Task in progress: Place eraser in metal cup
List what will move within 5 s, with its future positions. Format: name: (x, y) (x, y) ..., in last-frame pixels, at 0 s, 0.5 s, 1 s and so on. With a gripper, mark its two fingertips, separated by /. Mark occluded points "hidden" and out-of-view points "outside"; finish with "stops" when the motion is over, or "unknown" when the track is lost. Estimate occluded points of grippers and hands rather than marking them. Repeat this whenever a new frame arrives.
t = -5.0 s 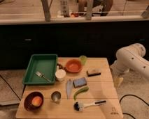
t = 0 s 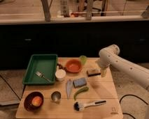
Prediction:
robot's right gripper: (103, 77)/(96, 64) (102, 77)/(95, 65) (101, 77)/(95, 65) (100, 78)/(94, 66) (99, 78)/(93, 66) (99, 79)/(93, 66) (99, 79)/(94, 67) (100, 80)/(95, 68) (100, 80)/(95, 68) stops

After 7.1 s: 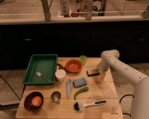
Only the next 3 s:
black and tan eraser: (94, 73) (94, 73) (94, 73) (94, 73) (95, 74) (96, 75) (96, 75)
robot's right gripper: (101, 81)/(97, 69) (100, 81)/(96, 69) (99, 81)/(94, 69) (98, 80)/(94, 71) (96, 76)/(95, 74) (96, 76)/(96, 75) (96, 75)/(96, 74)

